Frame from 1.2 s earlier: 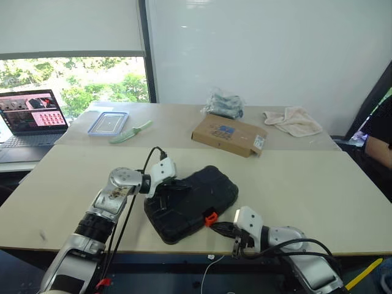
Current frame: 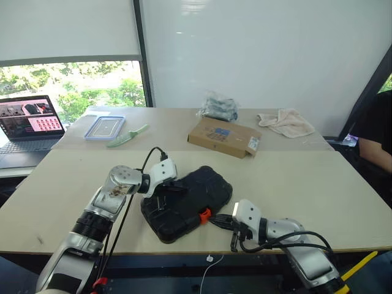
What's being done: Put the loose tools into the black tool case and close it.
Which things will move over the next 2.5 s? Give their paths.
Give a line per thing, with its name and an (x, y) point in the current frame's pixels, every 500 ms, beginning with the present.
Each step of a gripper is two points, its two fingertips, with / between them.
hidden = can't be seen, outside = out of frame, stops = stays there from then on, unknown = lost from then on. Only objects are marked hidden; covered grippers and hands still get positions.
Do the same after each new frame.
right gripper: (208, 220)/(209, 217) (203, 218)/(204, 216) (197, 224)/(198, 221) (195, 225)/(196, 223) (202, 222)/(203, 219) (205, 220)/(206, 217)

